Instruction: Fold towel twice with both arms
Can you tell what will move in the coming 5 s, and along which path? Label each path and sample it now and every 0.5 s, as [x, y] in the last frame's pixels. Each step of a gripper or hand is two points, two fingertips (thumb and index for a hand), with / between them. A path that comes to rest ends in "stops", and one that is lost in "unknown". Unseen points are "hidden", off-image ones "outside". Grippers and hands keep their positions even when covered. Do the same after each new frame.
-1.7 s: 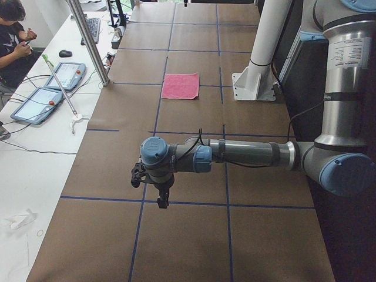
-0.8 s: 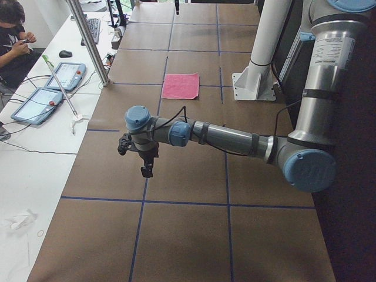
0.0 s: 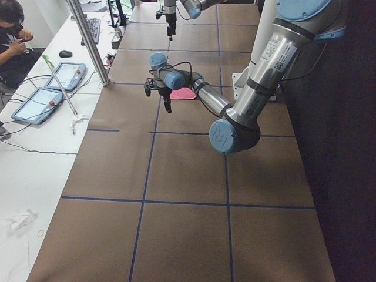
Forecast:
robot's left gripper: [175, 108]/[173, 98] [188, 97]/[182, 88] [196, 96]/[189, 88] [198, 98]/[192, 89] [197, 100]/[192, 91] [200, 100]/[194, 92] [201, 102]/[195, 94] [201, 103]/[195, 94] [200, 102]/[196, 95] [199, 100]/[197, 97] [199, 100]/[197, 98]
robot's right gripper: [174, 46]/[177, 40] [184, 60]/[190, 54] [194, 69]/[199, 62] [195, 71]/[199, 65] [193, 73]/[199, 67] stops

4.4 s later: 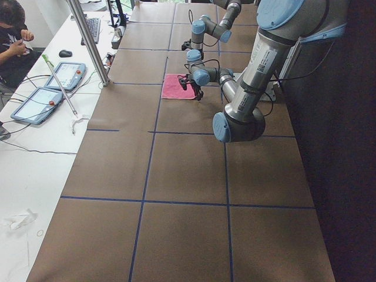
robot's right gripper: [193, 74]/[199, 68] [193, 74]/[199, 67] [193, 73]/[200, 67] [193, 73]/[200, 67] [193, 73]/[200, 67] [194, 76]/[201, 70] [194, 78]/[201, 73] [195, 78]/[201, 74] [196, 77]/[200, 75] stops

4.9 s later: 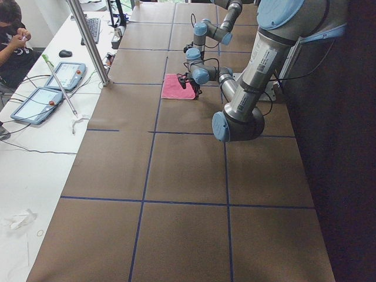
hand on the left: [22, 36]/[26, 39] [21, 35]/[25, 39] [19, 34]/[24, 38] [19, 34]/[24, 38] [20, 35]/[25, 39] [21, 36]/[26, 40] [23, 41]/[27, 45] [26, 50]/[29, 53] [27, 47]/[31, 50] [27, 44]/[31, 47] [26, 41]/[30, 45]
hand on the right: [23, 36]/[27, 37] [22, 36]/[26, 37] [21, 35]/[25, 36] [21, 35]/[25, 36] [21, 36]/[25, 37] [22, 36]/[26, 37] [25, 38]/[29, 38] [30, 41]/[34, 40] [36, 44]/[40, 42] [33, 43]/[38, 42] [29, 42]/[34, 42]
robot's left gripper: [197, 97]/[197, 97] [196, 97]/[196, 96] [191, 95]/[191, 95] [187, 93]/[187, 92] [185, 92]/[185, 92] [183, 94]/[183, 93] [183, 92]/[183, 92] [184, 90]/[184, 90] [181, 89]/[181, 89] [178, 90]/[178, 89] [176, 92]/[176, 92]
robot's right gripper: [198, 76]/[198, 76] [197, 75]/[197, 75] [195, 73]/[195, 73] [191, 71]/[191, 71] [188, 71]/[188, 71] [186, 71]/[186, 71] [187, 71]/[187, 71] [188, 68]/[188, 68] [185, 67]/[185, 67] [182, 68]/[182, 68] [180, 71]/[180, 71]

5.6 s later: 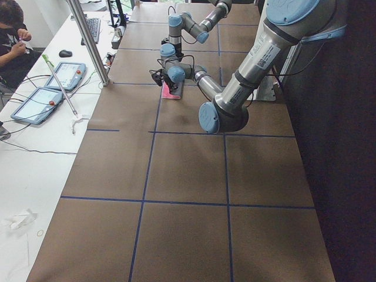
robot's left gripper: [172, 92]/[172, 92] [169, 93]/[169, 93] [169, 93]/[168, 93] [168, 96]/[162, 90] [164, 96]/[157, 86] [166, 100]/[162, 89] [177, 100]/[174, 89] [179, 101]/[177, 91] stops
robot's right gripper: [177, 70]/[177, 70] [176, 71]/[176, 71] [175, 71]/[175, 71] [168, 69]/[174, 66] [161, 60]/[169, 56] [162, 55]/[169, 51] [163, 55]/[170, 50] [165, 55]/[171, 50] [166, 52]/[171, 47] stops

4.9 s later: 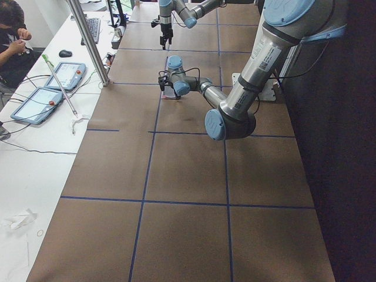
robot's left gripper: [178, 100]/[177, 94] [179, 100]/[178, 94] [179, 100]/[178, 95] [179, 97]/[179, 96] [177, 95]/[177, 94] [175, 86]/[175, 86] [172, 77]/[172, 77] [173, 75]/[174, 74] [178, 74]/[178, 74] stops
robot's right gripper: [165, 51]/[170, 46] [165, 50]/[170, 45] [164, 50]/[170, 45] [164, 50]/[170, 45] [164, 50]/[170, 45] [164, 48]/[169, 43] [163, 42]/[168, 37] [164, 34]/[168, 30] [165, 32]/[169, 27] stops

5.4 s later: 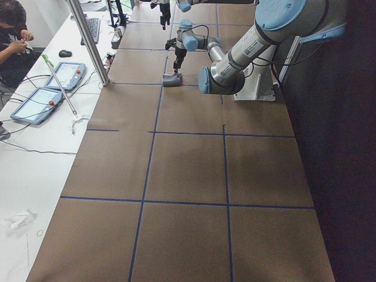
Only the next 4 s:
hand on the right: [24, 39]/[28, 39] [24, 38]/[28, 38] [24, 38]/[28, 38] [25, 39]/[29, 40] [27, 40]/[31, 42] [28, 41]/[33, 43] [29, 39]/[34, 41] [32, 30]/[36, 29] [31, 29]/[35, 27]
robot's left gripper: [176, 73]/[179, 69] [173, 71]/[178, 64] [164, 82]/[169, 72] [160, 103]/[165, 91] [161, 138]/[167, 123] [157, 182]/[163, 163] [166, 213]/[169, 191] [170, 221]/[173, 199] [169, 223]/[172, 201]
robot's right gripper: [165, 31]/[169, 27] [164, 30]/[168, 26] [162, 26]/[165, 22] [163, 17]/[164, 13] [169, 7]/[170, 2] [174, 6]/[175, 1] [177, 7]/[178, 2] [182, 7]/[183, 2] [184, 7]/[185, 2]

